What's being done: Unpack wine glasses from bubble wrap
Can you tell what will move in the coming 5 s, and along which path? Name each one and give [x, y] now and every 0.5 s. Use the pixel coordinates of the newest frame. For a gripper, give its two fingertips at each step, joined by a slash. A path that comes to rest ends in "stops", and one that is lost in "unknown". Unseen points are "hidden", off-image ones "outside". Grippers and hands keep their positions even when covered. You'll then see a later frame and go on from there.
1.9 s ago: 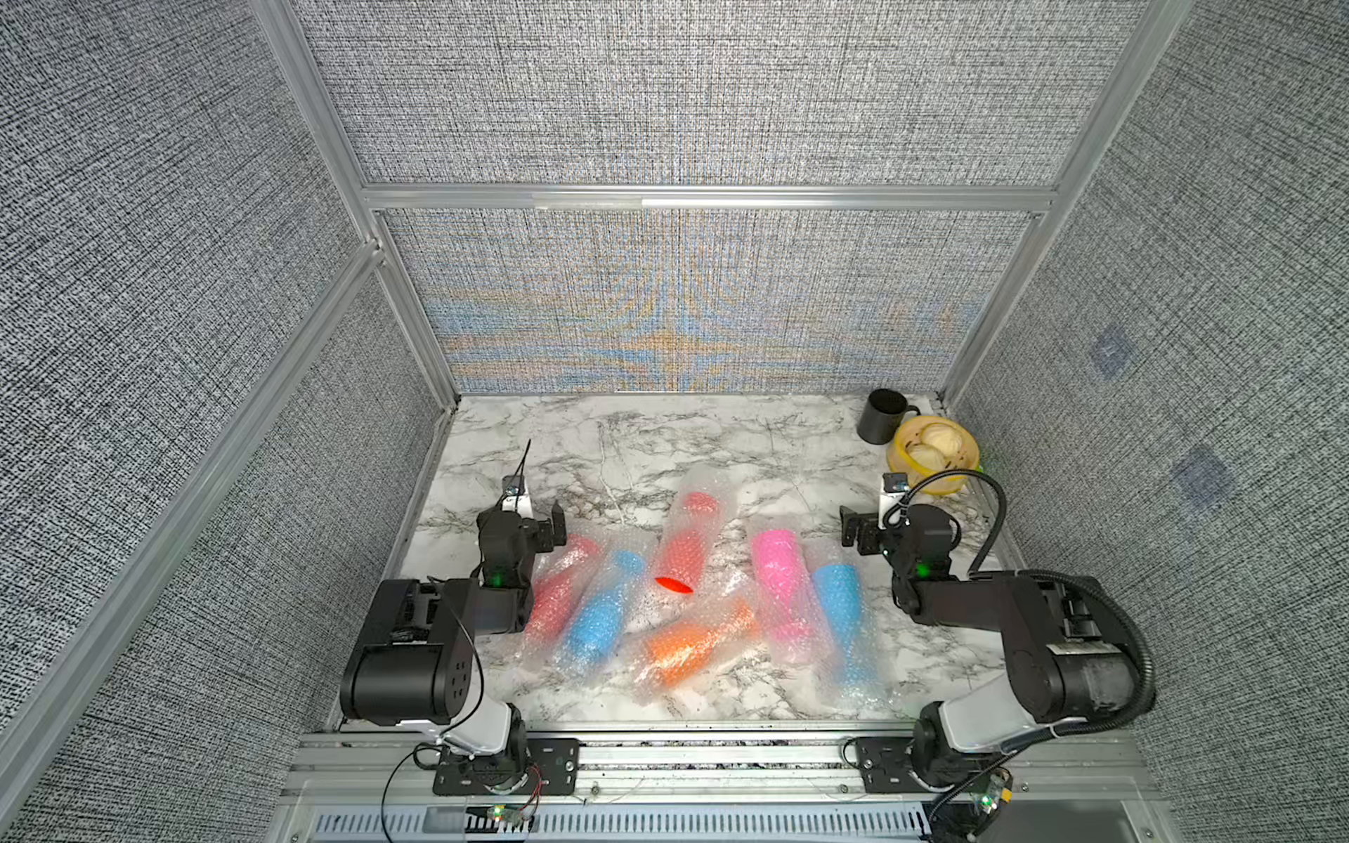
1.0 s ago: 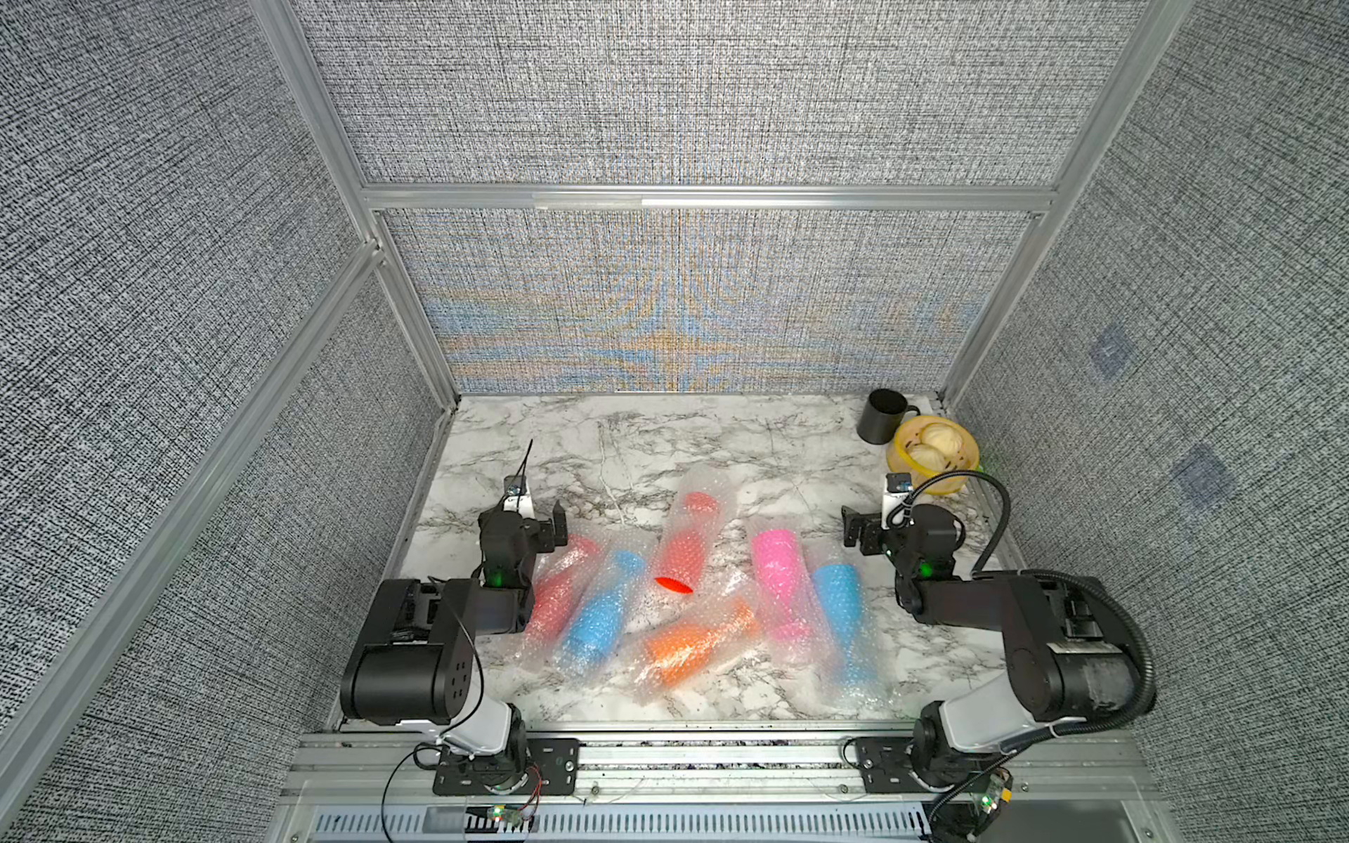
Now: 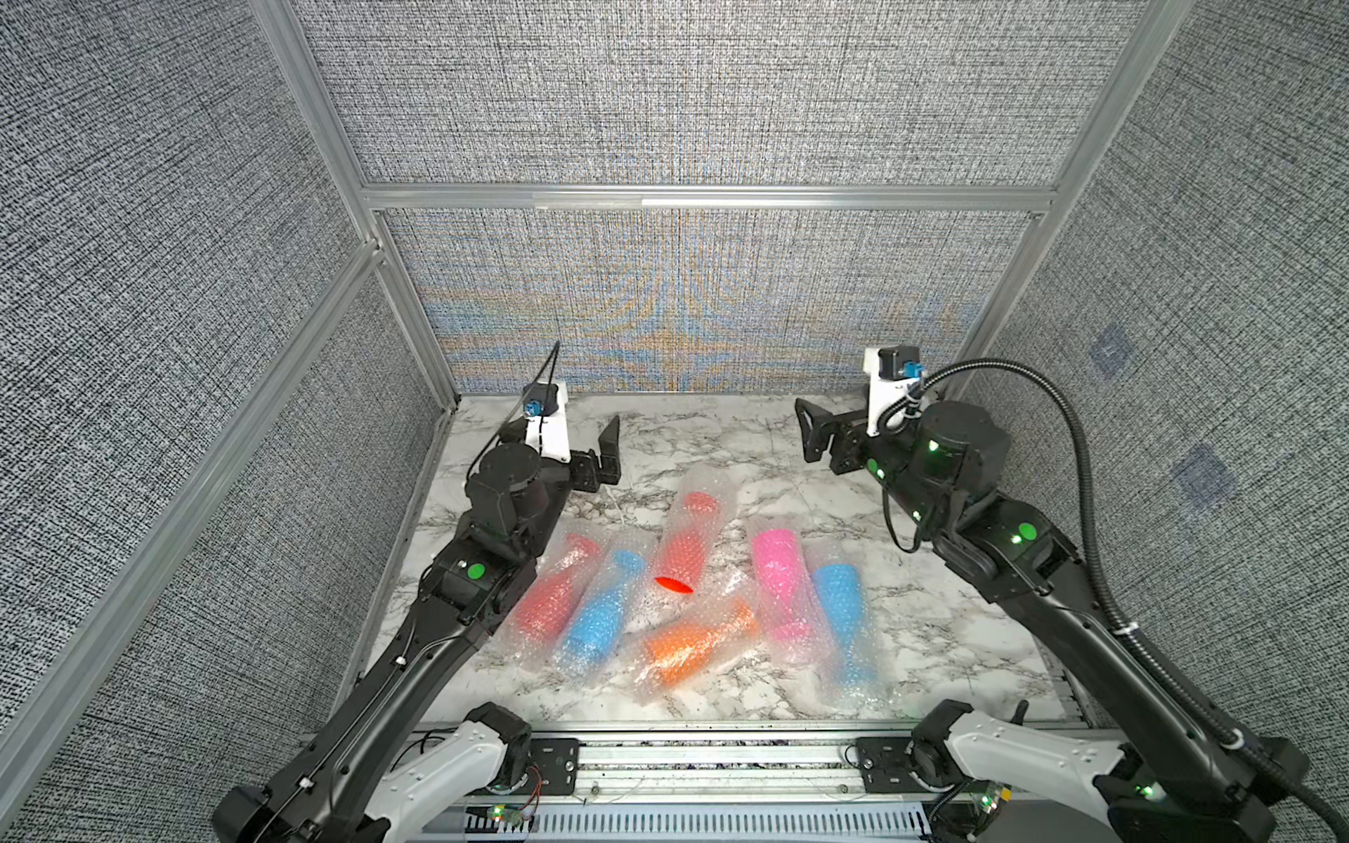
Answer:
red wine glass: [687, 542] [687, 542] [687, 542] [681, 538] [677, 535] [677, 533] [683, 529] [694, 527] [684, 528] [681, 529] [683, 487]
clear bubble wrap sheet: [689, 533] [689, 533] [689, 533] [681, 529] [677, 526] [677, 525] [683, 521] [691, 518] [684, 521] [681, 523] [681, 478]
robot's left gripper: [546, 411]/[613, 418] [614, 500]/[665, 492] [575, 519]/[629, 506] [568, 518]/[620, 501] [568, 523]/[619, 504] [572, 523]/[621, 503] [580, 526]/[628, 506] [593, 526]/[639, 508] stops
robot's right gripper: [798, 402]/[862, 390] [726, 497]/[763, 507] [674, 535]/[713, 546] [659, 538]/[699, 544] [673, 505]/[708, 507] [665, 535]/[702, 531] [681, 542]/[710, 541] [696, 514]/[722, 518] [683, 483]/[716, 489] [663, 505]/[703, 512] [670, 462]/[697, 471]

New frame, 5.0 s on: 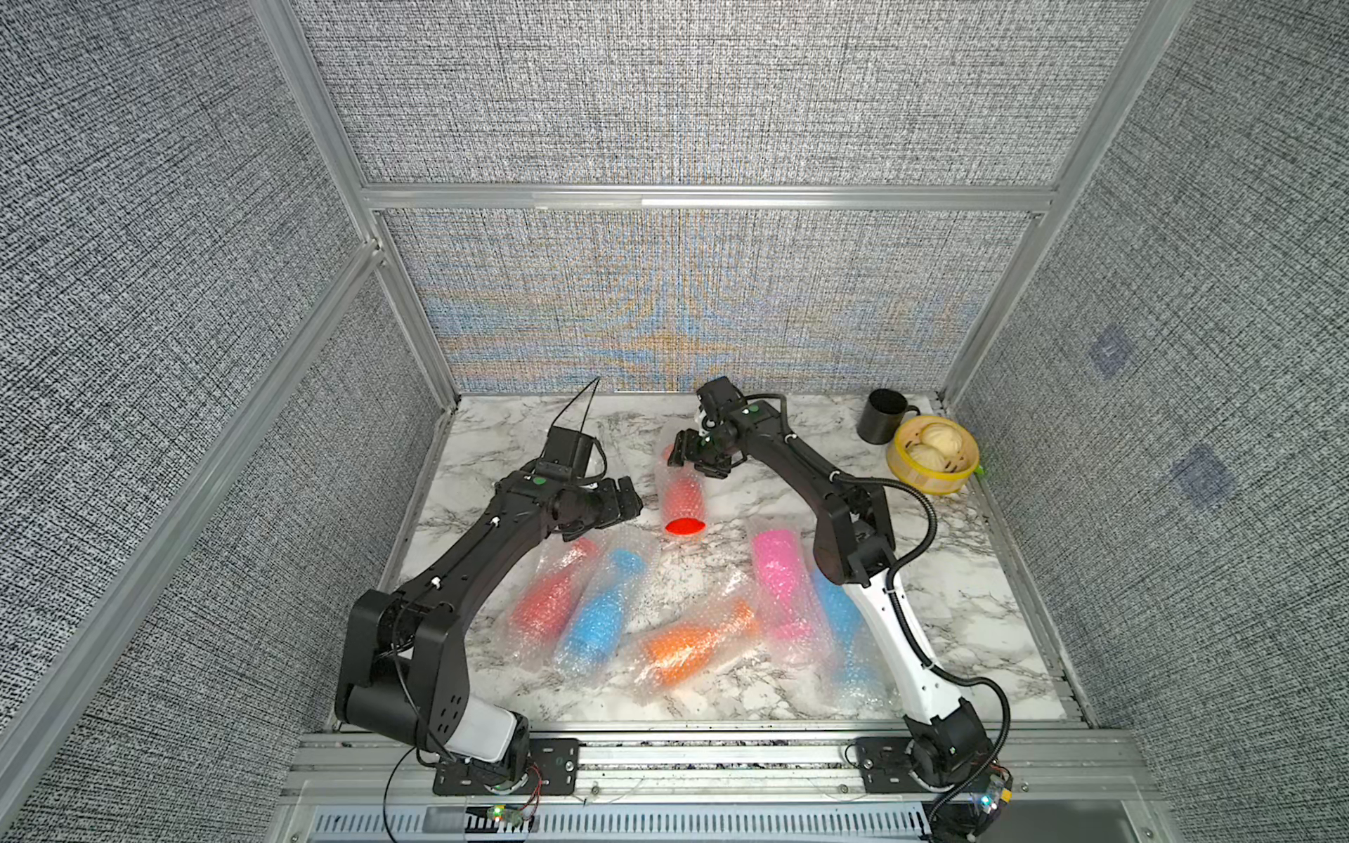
red wine glass: [683, 487] [681, 487] [681, 487] [708, 485] [719, 481] [710, 487] [704, 491] [700, 494] [709, 503] stops
clear bubble wrap sheet: [681, 478] [679, 478] [679, 478] [702, 474] [715, 472] [707, 479] [702, 483] [698, 487] [707, 495] stops
robot's left gripper: [595, 522]/[640, 505] [593, 504]/[638, 488] [562, 508]/[611, 490] [564, 508]/[612, 490] [580, 506]/[627, 488] [657, 486]/[690, 471] [680, 496]/[704, 483] [677, 491]/[687, 485] [684, 501]/[692, 496] [682, 493]/[698, 483] [641, 467]/[662, 453]
robot's right gripper: [670, 462]/[697, 471] [677, 433]/[714, 439] [661, 496]/[705, 487] [707, 496]/[738, 495] [733, 477]/[750, 485] [742, 487]/[759, 496] [723, 479]/[742, 487] [705, 468]/[728, 485] [694, 467]/[716, 487] [710, 462]/[733, 482] [713, 465]/[732, 483]

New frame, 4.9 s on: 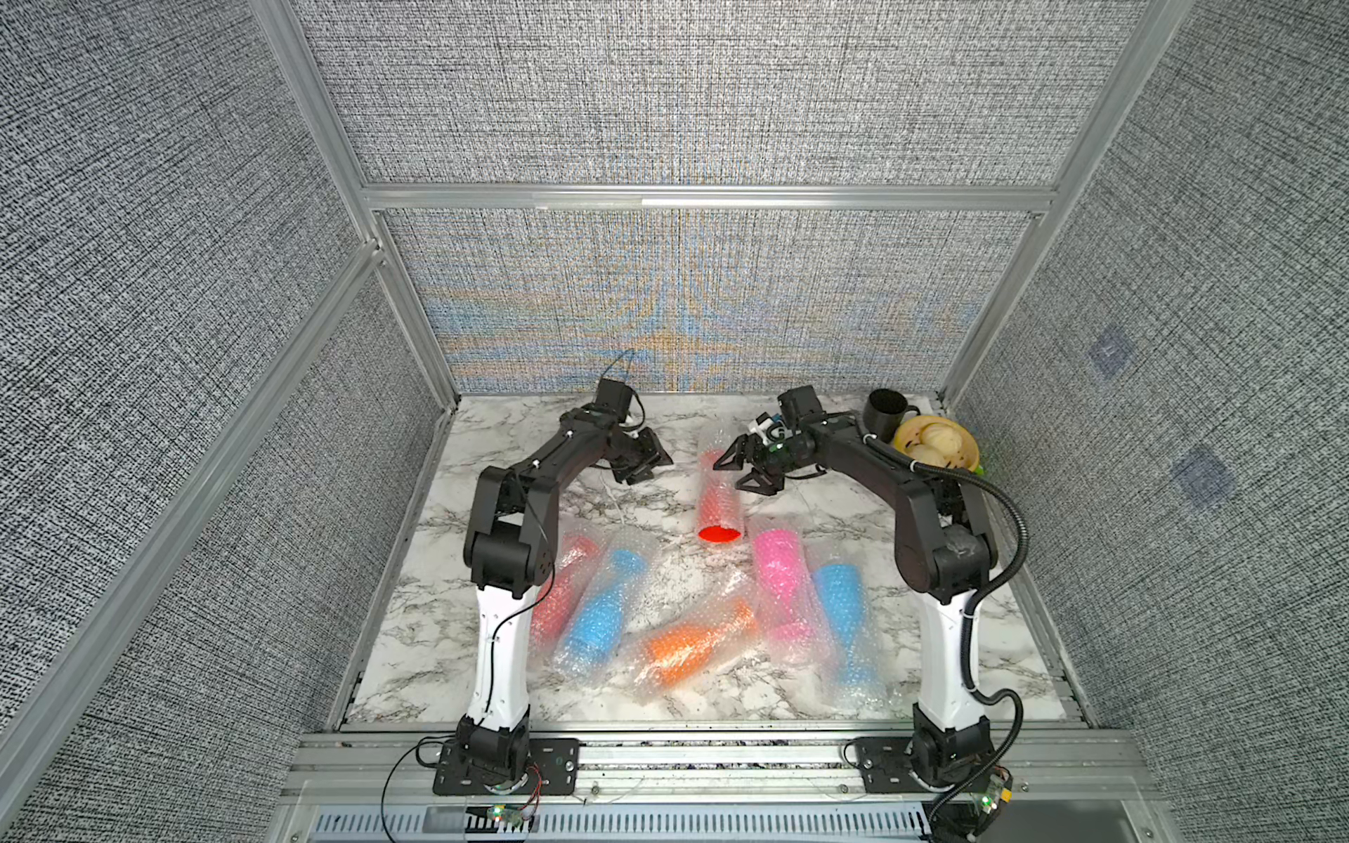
robot's left gripper: [655, 475]/[673, 462] [636, 489]/[664, 472] [659, 498]/[689, 488] [663, 493]/[689, 485] [662, 495]/[688, 487] [666, 493]/[690, 484] [676, 483]/[703, 472] [681, 488]/[706, 477] [688, 477]/[690, 476] [670, 472]/[671, 472] [665, 473]/[666, 473]
robot's right gripper: [715, 467]/[735, 485] [691, 454]/[707, 473] [679, 452]/[693, 471] [699, 447]/[714, 462] [695, 467]/[717, 480] [710, 481]/[714, 483] [714, 480]/[715, 480] [716, 477]/[716, 477] [723, 473]/[723, 473] [730, 470]/[731, 470] [734, 471]/[734, 472]

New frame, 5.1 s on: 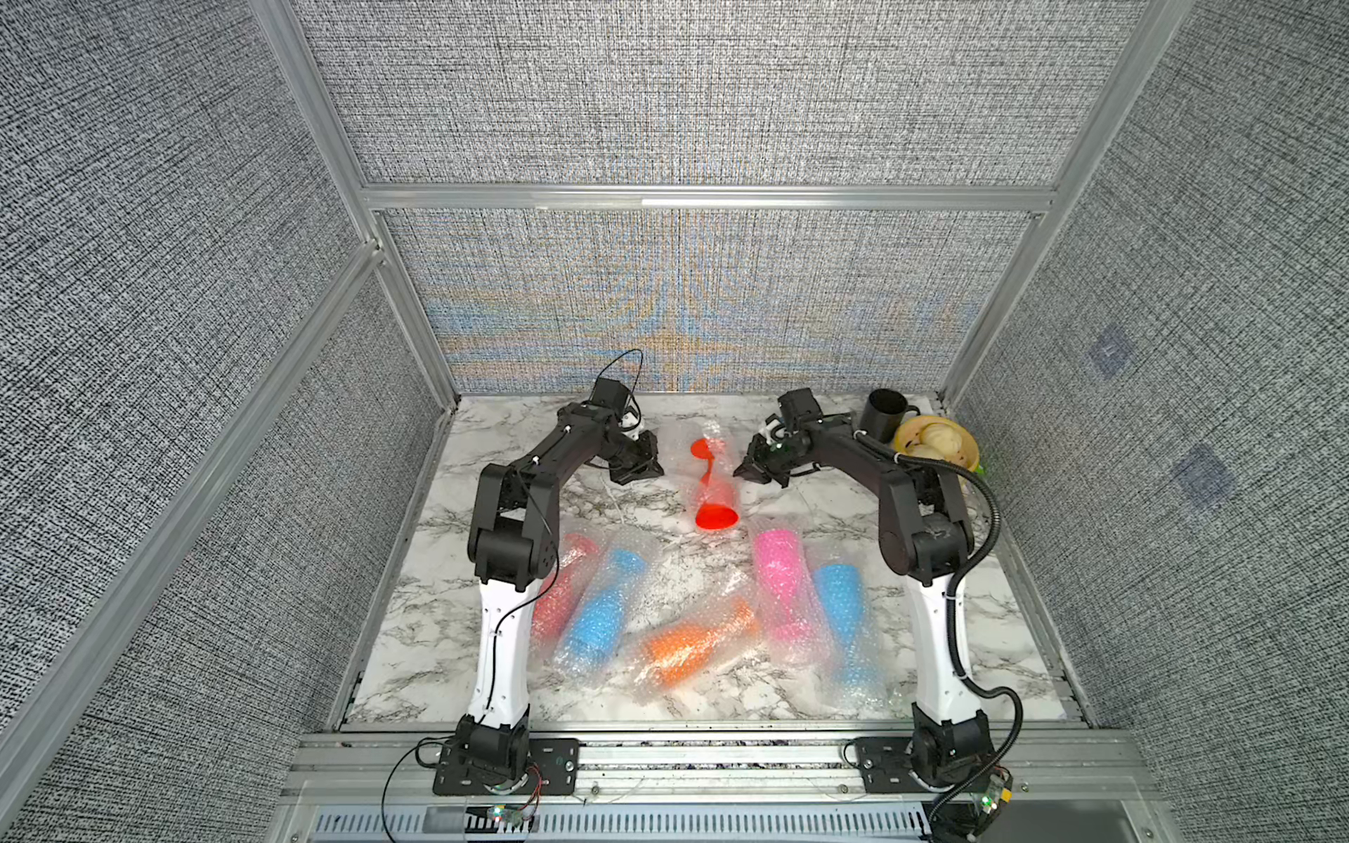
red wine glass: [712, 487] [712, 487] [714, 487] [715, 483] [715, 469] [725, 442] [722, 422] [712, 416] [707, 415] [709, 414] [677, 405]
robot's left gripper: [660, 473]/[661, 473] [652, 473]/[653, 472] [642, 474]/[658, 466] [619, 465]/[648, 453] [615, 448]/[645, 436] [640, 460]/[671, 462] [664, 435]/[702, 464] [669, 429]/[692, 445] [672, 431]/[674, 432] [673, 422]/[674, 422] [651, 407]/[652, 407]
robot's right gripper: [737, 474]/[738, 474] [744, 464]/[757, 474] [715, 444]/[750, 449] [695, 494]/[737, 489] [703, 488]/[735, 489] [703, 446]/[729, 462] [705, 417]/[721, 445] [693, 410]/[705, 440] [685, 410]/[698, 440] [681, 403]/[699, 441] [705, 391]/[724, 430]

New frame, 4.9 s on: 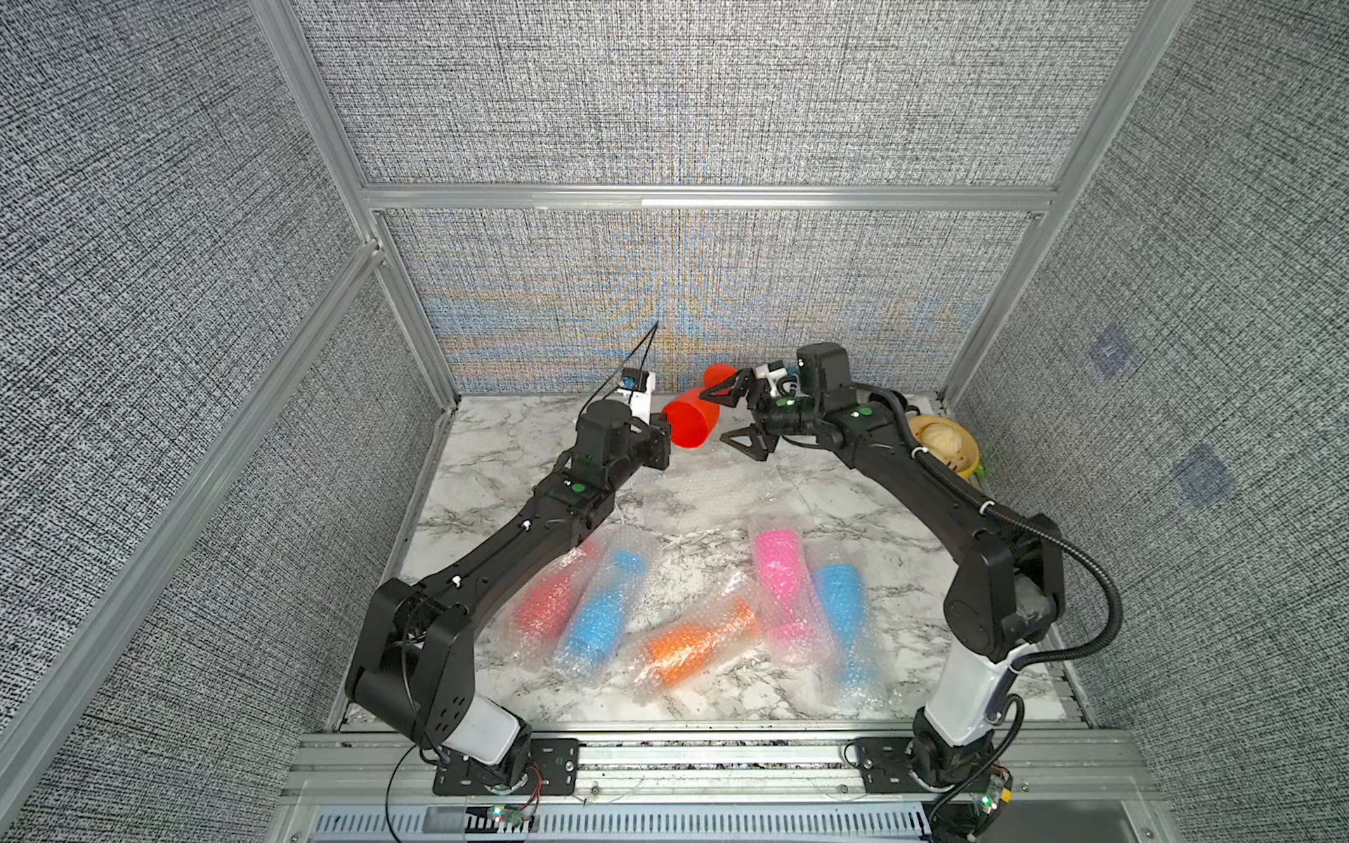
red wine glass: [698, 409] [592, 388] [564, 414] [561, 424] [564, 415] stops
pink wine glass: [782, 582] [782, 582] [782, 582] [782, 582] [782, 582] [782, 582] [782, 582] [783, 583] [785, 580] [788, 569] [757, 516]
clear bubble wrap sheet: [784, 590] [784, 590] [784, 590] [784, 590] [784, 590] [784, 590] [784, 590] [785, 591] [788, 588] [793, 577] [760, 525]
robot's left gripper: [662, 416]/[663, 416] [571, 400]/[572, 399] [537, 427]/[537, 426] [541, 433]/[541, 432] [537, 436]/[544, 424] [535, 419]/[546, 399] [542, 412]/[559, 391] [589, 468]/[611, 454] [597, 469]/[618, 457] [599, 463]/[620, 452] [610, 465]/[630, 455]
robot's right gripper: [700, 395]/[719, 435] [725, 403]/[749, 436] [739, 442]/[771, 472] [740, 453]/[774, 482] [739, 452]/[773, 481] [739, 453]/[774, 481] [741, 487]/[787, 500] [755, 557]/[808, 554] [752, 562]/[800, 556] [758, 532]/[801, 527] [720, 447]/[760, 448]

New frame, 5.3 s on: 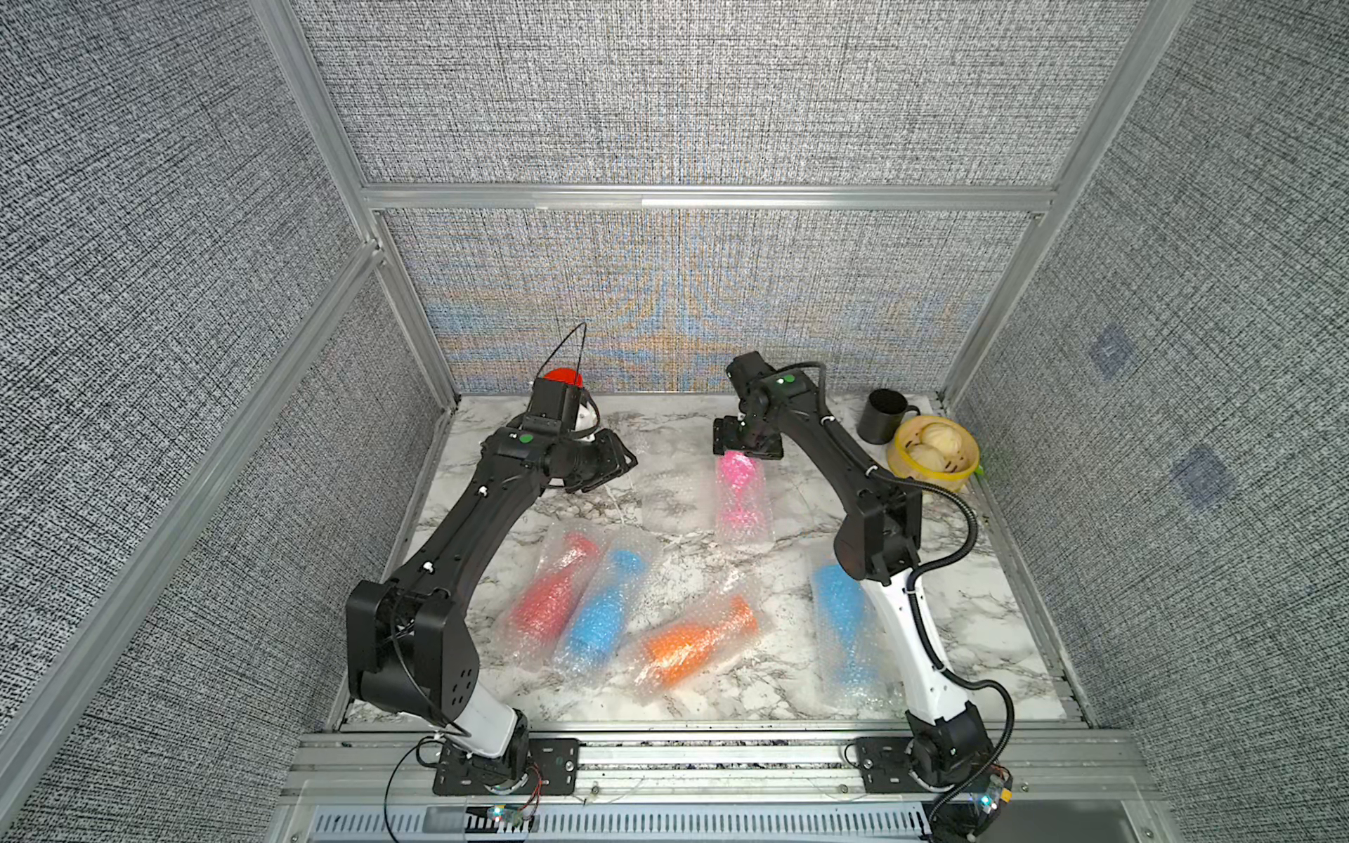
pink wine glass: [738, 485] [723, 483] [723, 481] [723, 479] [720, 477] [716, 473] [713, 472] [711, 472] [712, 470] stops
clear bubble wrap sheet: [740, 493] [725, 489] [725, 488] [725, 487] [722, 485] stops
robot's left gripper: [615, 472]/[635, 461] [628, 467]/[648, 457] [680, 461]/[700, 454] [696, 477]/[715, 471] [695, 461]/[719, 456] [693, 457]/[717, 461] [704, 467]/[719, 469] [699, 467]/[713, 470] [694, 466]/[695, 466] [685, 467]/[686, 466] [673, 470]/[674, 469]
robot's right gripper: [717, 452]/[755, 455] [721, 446]/[763, 454] [747, 474]/[762, 479] [744, 483]/[746, 484] [740, 462]/[740, 462] [733, 466]/[733, 466] [726, 465]/[727, 465] [723, 466]/[723, 466] [732, 462]/[733, 462] [745, 467]/[746, 467] [763, 469]/[764, 469]

